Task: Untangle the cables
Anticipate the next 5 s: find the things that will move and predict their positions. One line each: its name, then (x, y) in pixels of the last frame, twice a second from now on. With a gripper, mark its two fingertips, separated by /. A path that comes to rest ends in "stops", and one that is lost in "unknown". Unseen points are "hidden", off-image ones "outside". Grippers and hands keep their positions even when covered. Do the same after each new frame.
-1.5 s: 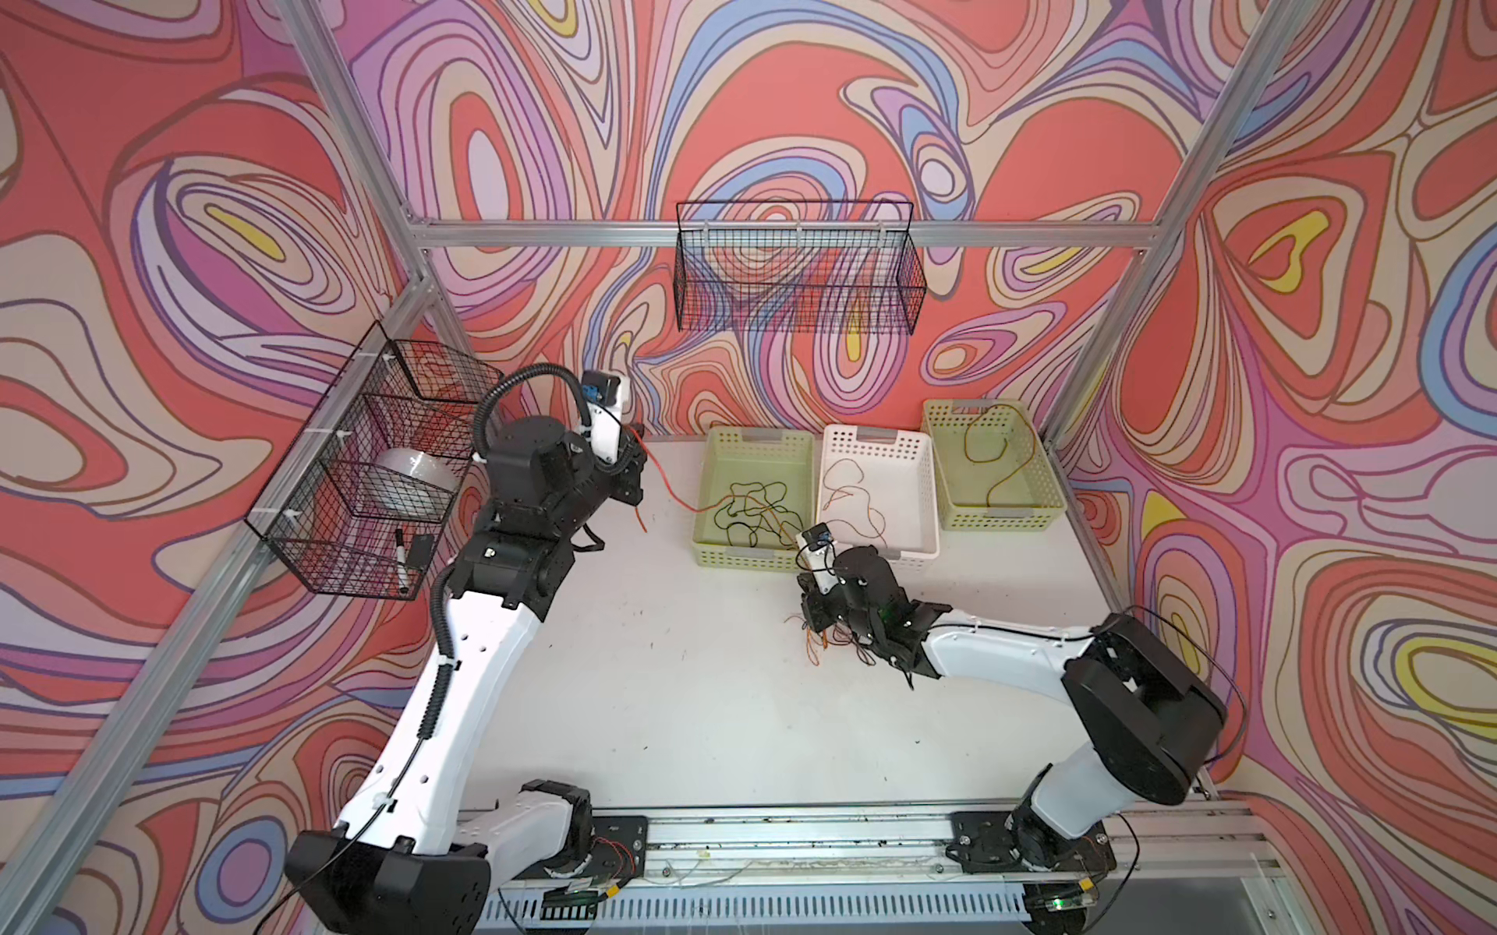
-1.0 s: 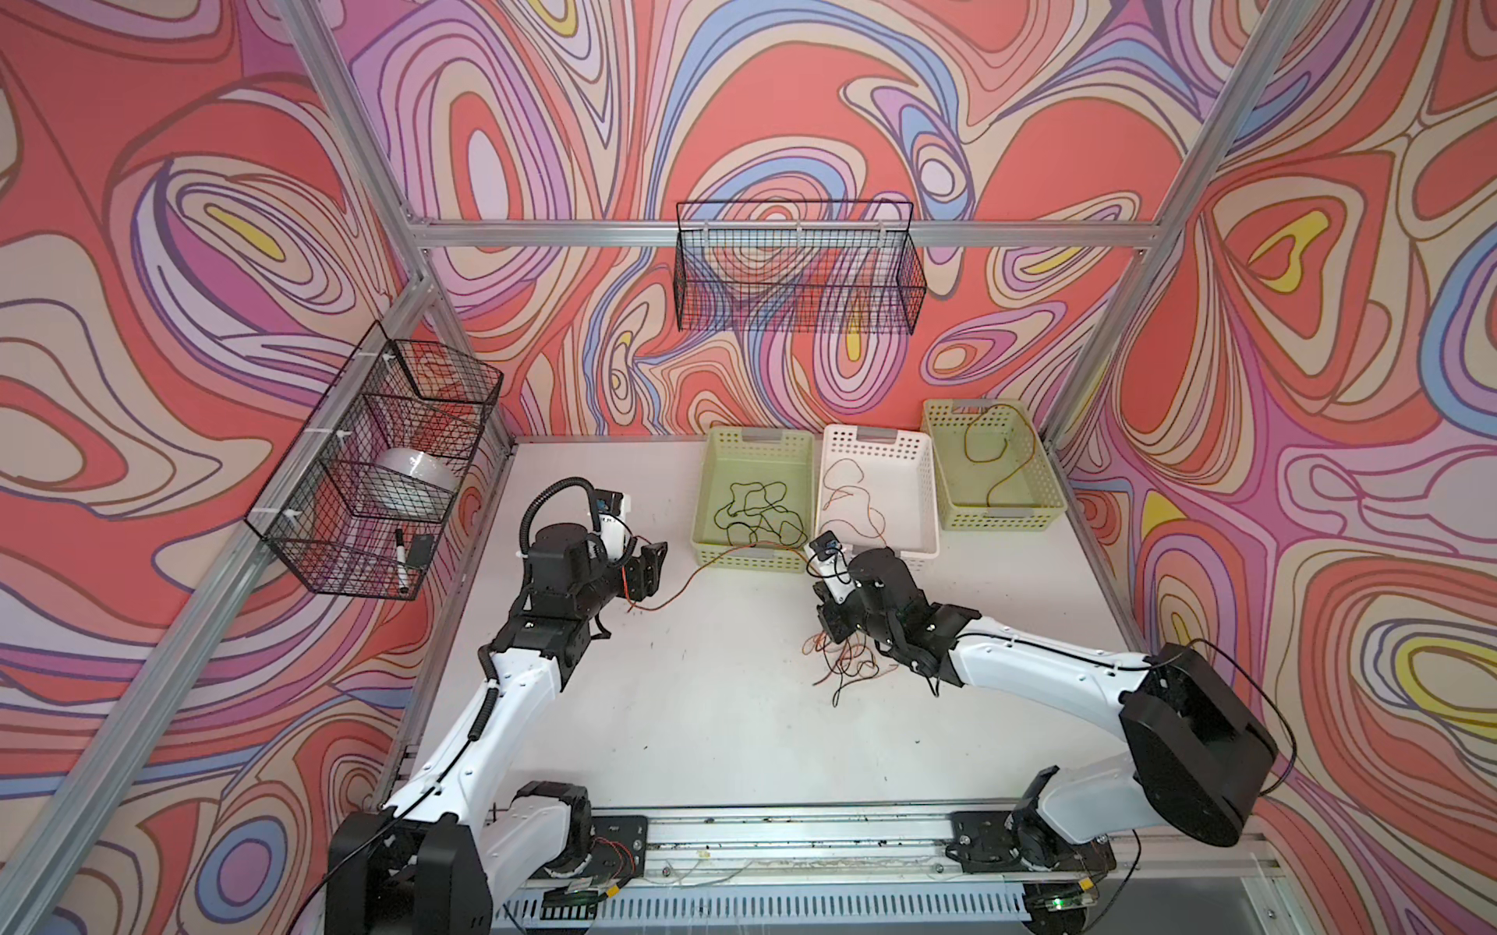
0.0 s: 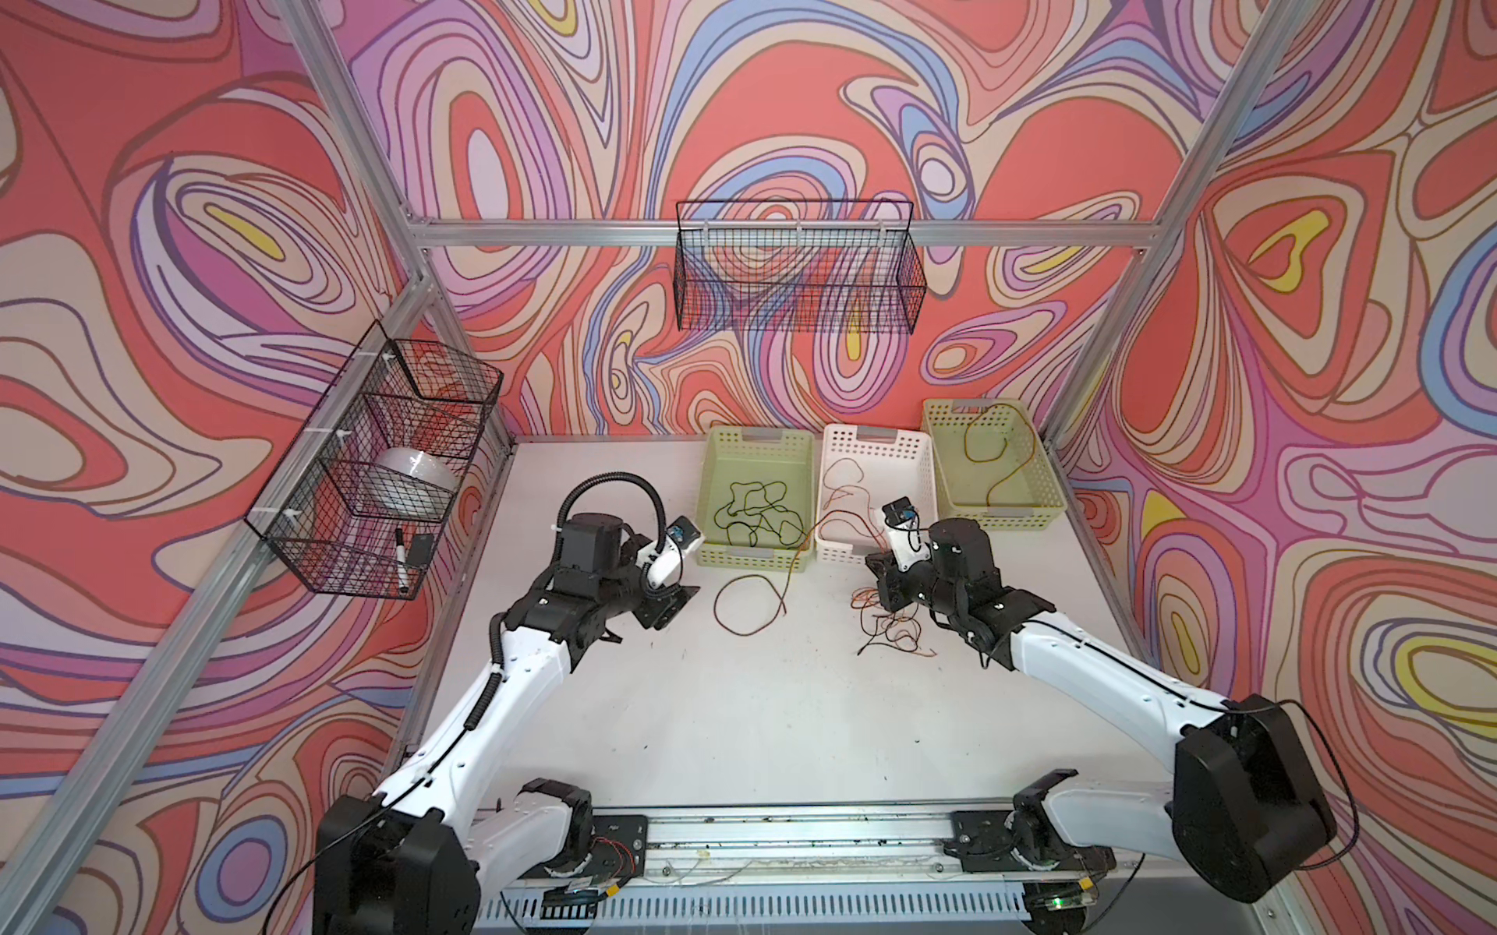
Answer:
red cable: (781, 577) (768, 584) (756, 591) (805, 577) (805, 503) (775, 471) (784, 486) (802, 512) (816, 521) (829, 530) (831, 532)
black cable: (889, 626) (878, 636) (868, 645) (858, 626) stops
orange cable: (887, 622) (872, 629) (858, 636) (842, 617) stops
robot's left gripper: (668, 554)/(696, 589) (796, 527)/(814, 569) (824, 533)/(824, 534) (827, 506)/(828, 507) (810, 407)/(811, 409) (763, 318)/(764, 320) (784, 334)/(785, 336) (814, 376)/(815, 378) (842, 409)/(843, 410) (860, 417)/(860, 419) (848, 403)/(849, 405)
robot's right gripper: (867, 560)/(867, 560) (835, 587)/(835, 587) (844, 586)/(845, 586) (831, 596)/(834, 596) (832, 618)/(834, 618) (830, 624)/(843, 623) (842, 565)/(886, 542) (841, 502)/(894, 459) (794, 513)/(834, 465) (777, 514)/(802, 480) (781, 515)/(801, 490)

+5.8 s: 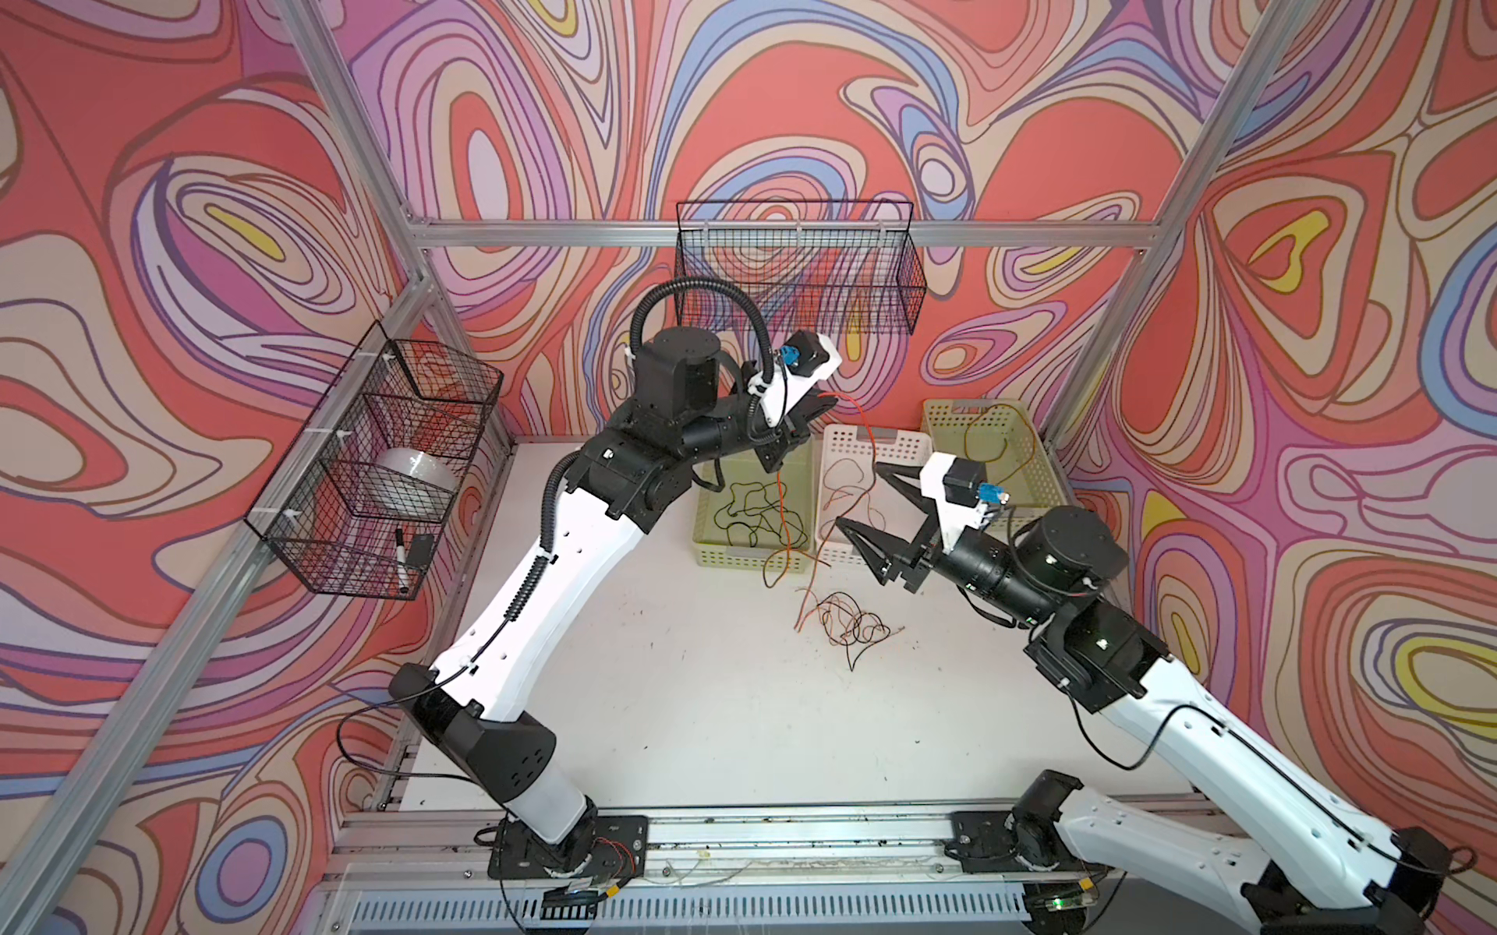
red cable: (805, 519) (805, 532) (805, 544) (811, 554) (844, 544) (888, 521) (944, 478) (999, 436) (1001, 428) (986, 441) (982, 451)
robot's left gripper: (835, 400)/(835, 401) (850, 433)/(851, 434) (874, 449)/(874, 450) (878, 431)/(879, 433) (865, 410)/(874, 436) (776, 404)/(823, 454) (767, 469)/(807, 503) (789, 492)/(823, 521) (794, 530)/(824, 557) (778, 573)/(805, 598) (778, 582)/(805, 606)
robot's right gripper: (837, 518)/(873, 469) (835, 509)/(886, 460) (801, 512)/(839, 473) (805, 510)/(805, 510) (825, 496)/(825, 496) (924, 419)/(924, 419) (963, 392)/(963, 392) (1025, 383)/(1025, 383) (998, 432)/(998, 433) (974, 428)/(1016, 436) (962, 446)/(1008, 452)

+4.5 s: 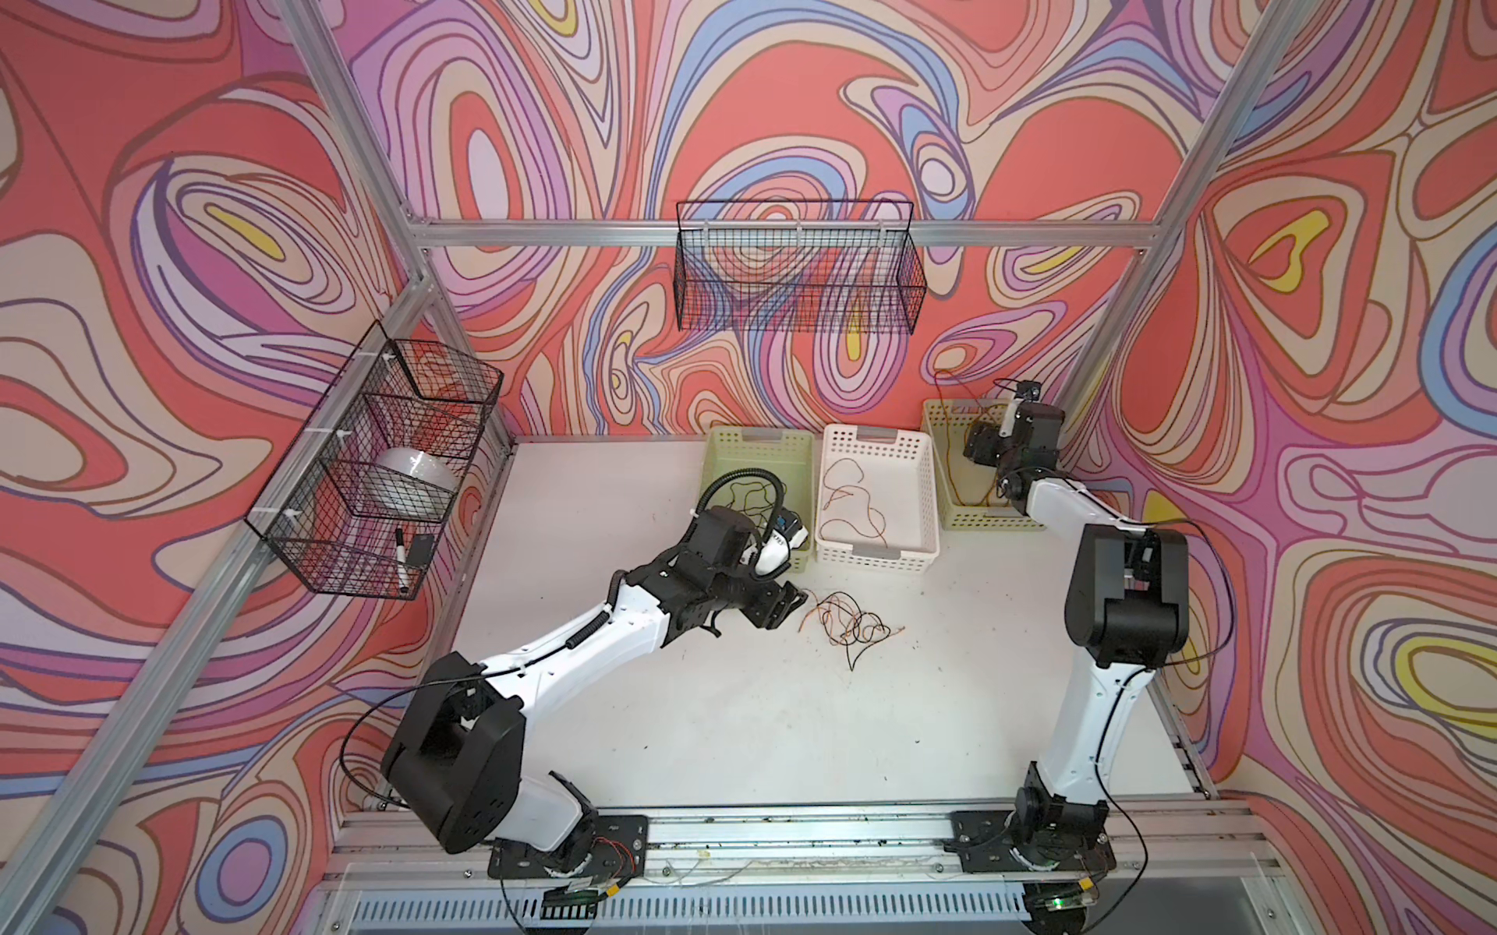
black cable: (854, 626) (854, 626) (854, 626) (854, 626) (854, 626) (852, 626) (853, 612) (862, 545) (867, 487) (866, 470) (863, 449)
orange cable: (847, 619) (847, 619) (847, 619) (847, 619) (847, 619) (843, 619) (838, 617) (827, 607) (827, 594) (842, 581) (847, 583)
robot's left gripper: (778, 573)/(805, 598) (779, 582)/(805, 606) (774, 585)/(796, 599) (810, 586)/(825, 604) (824, 586)/(836, 601) (833, 592)/(833, 592) (849, 574)/(850, 574) (866, 499)/(866, 500) (879, 371)/(880, 372) stops
robot's right gripper: (974, 427)/(1017, 435) (957, 450)/(1002, 455) (850, 553)/(880, 546) (842, 584)/(869, 576) (860, 585)/(890, 578) (863, 596)/(898, 584) (853, 593)/(882, 581) (836, 587)/(865, 579) (834, 617)/(857, 616) (837, 592)/(875, 580) (848, 563)/(848, 563)

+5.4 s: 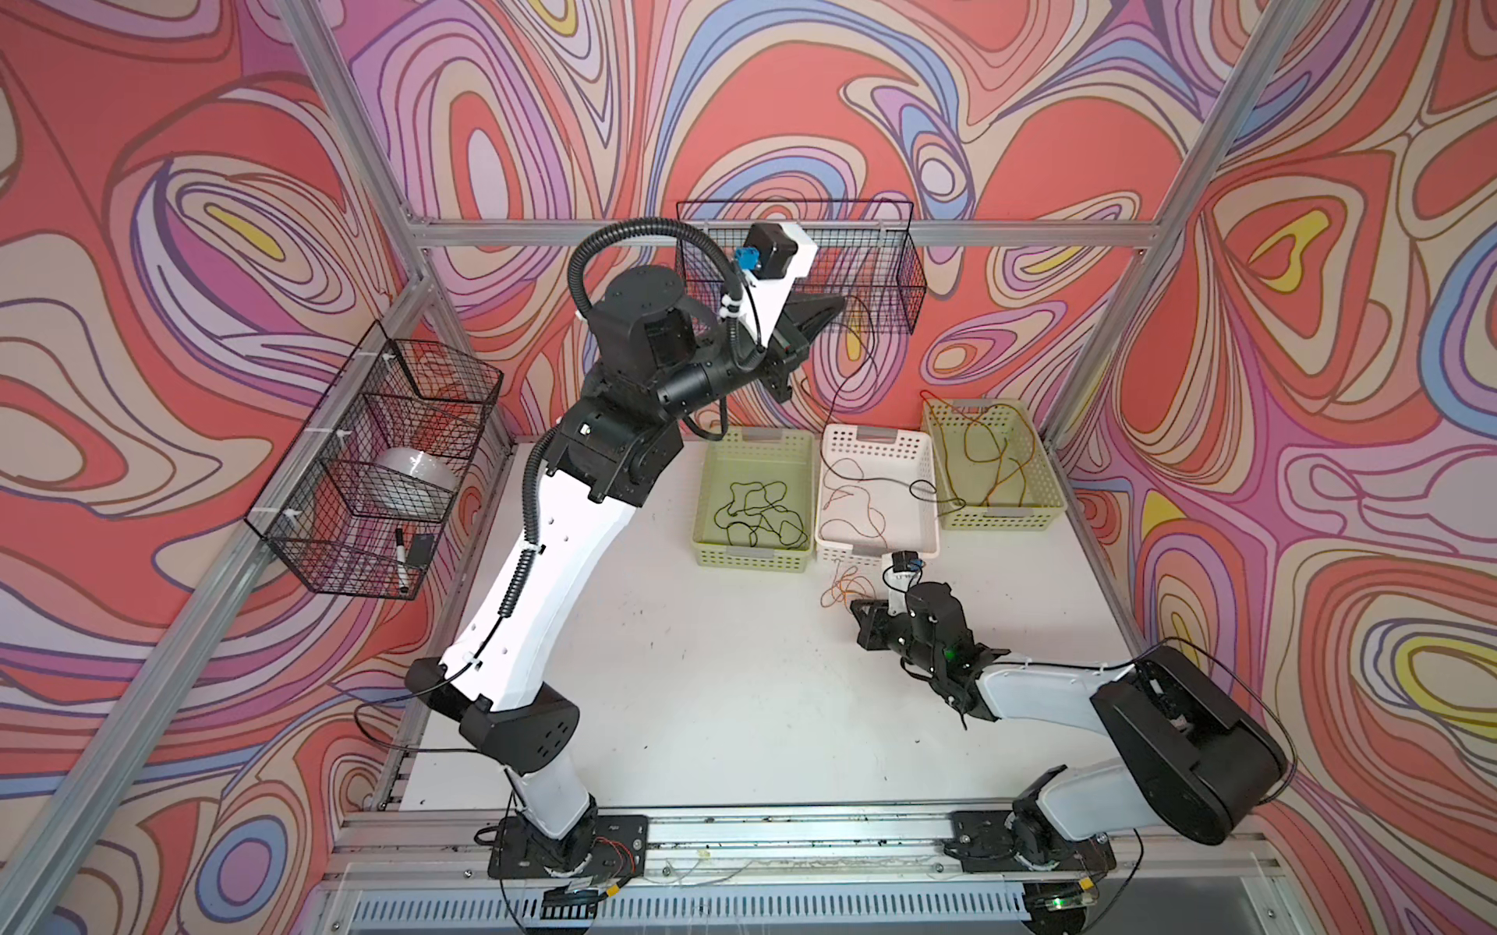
black cable: (861, 432) (803, 448) (763, 498) (763, 517) stops
orange cable: (849, 587) (865, 603) (877, 597) (888, 559) (884, 498) (882, 505) stops
robot's left gripper: (842, 302)/(843, 303) (805, 343)/(805, 343) (774, 446)/(775, 446) (728, 462)/(772, 490) (719, 489)/(761, 519) (703, 497)/(748, 527) (678, 520)/(728, 548) (593, 562)/(652, 568) stops
robot's right gripper: (853, 604)/(853, 604) (875, 609)/(875, 609) (892, 582)/(892, 582) (896, 495)/(896, 495) (888, 385)/(888, 385) (883, 439)/(883, 439) (869, 493)/(883, 491) (917, 528)/(976, 529) (948, 574)/(1005, 580) (947, 540)/(999, 544) (936, 548)/(984, 546)

